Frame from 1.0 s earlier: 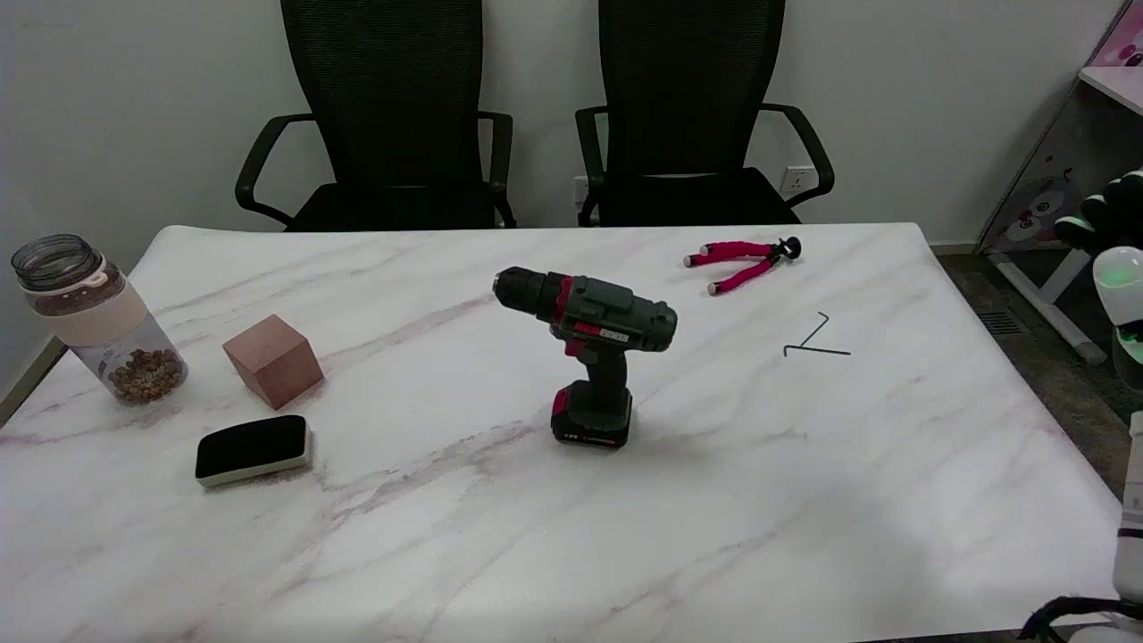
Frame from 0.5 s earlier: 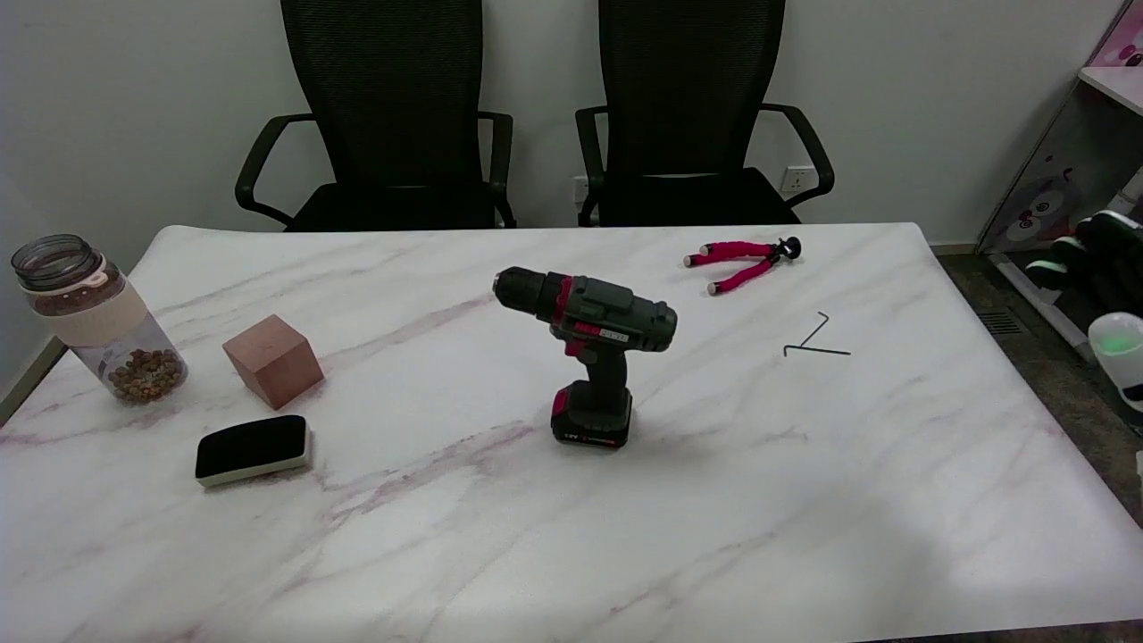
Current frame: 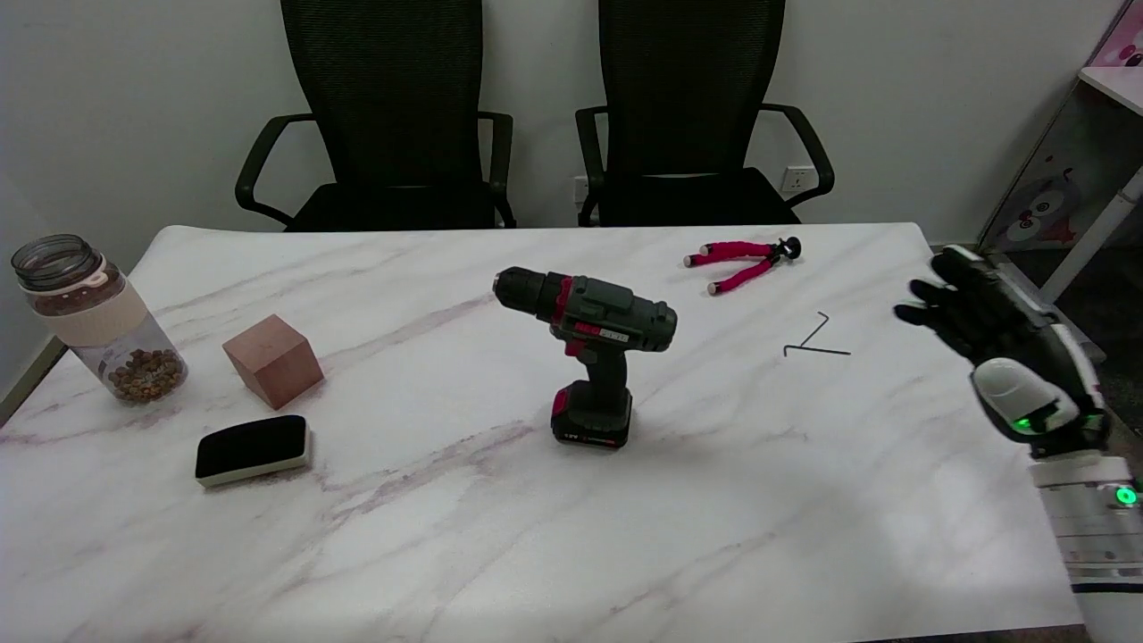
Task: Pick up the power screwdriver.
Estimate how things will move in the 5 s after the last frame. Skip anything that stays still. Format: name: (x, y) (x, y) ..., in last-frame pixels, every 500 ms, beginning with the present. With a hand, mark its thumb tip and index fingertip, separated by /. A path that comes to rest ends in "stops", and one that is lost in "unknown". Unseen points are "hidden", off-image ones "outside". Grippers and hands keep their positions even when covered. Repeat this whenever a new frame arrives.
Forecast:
five-fingered robot hand: (977, 372)/(934, 261) (857, 375)/(804, 275) (763, 370)/(713, 284) (700, 370)/(662, 284) (645, 370)/(616, 284) (614, 373)/(580, 317) (596, 375)/(560, 345) (586, 375)/(555, 346) (577, 375)/(554, 357) (563, 365)/(564, 353) (562, 354)/(568, 348)

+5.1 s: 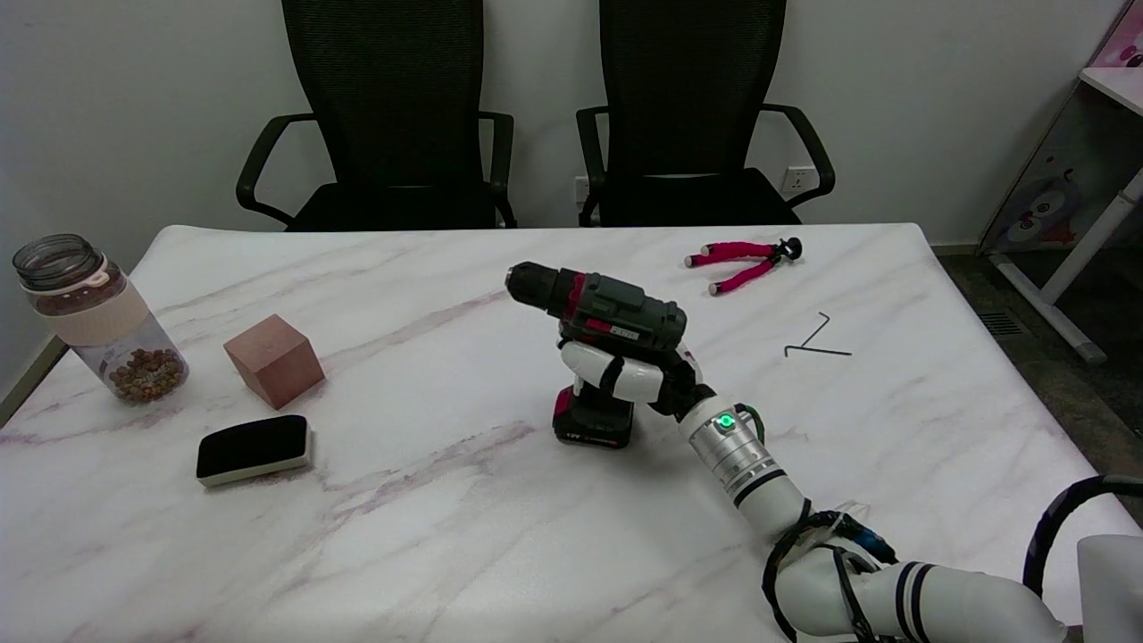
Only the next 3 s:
dark green and red power screwdriver: (598, 345) (602, 343) (605, 345) (596, 305) (586, 266) (573, 197) (570, 154)
thin black bent metal hex key: (816, 339) (816, 339) (816, 339) (816, 340) (816, 341) (841, 350) hidden
five-fingered robot hand: (563, 352)/(568, 347) (563, 345)/(575, 339) (555, 341)/(577, 334) (542, 305)/(565, 296) (529, 270)/(554, 259) (511, 200)/(538, 188) (504, 157)/(532, 145)
human hand: outside outside outside outside (825, 354)/(802, 327) (847, 347)/(838, 341) outside

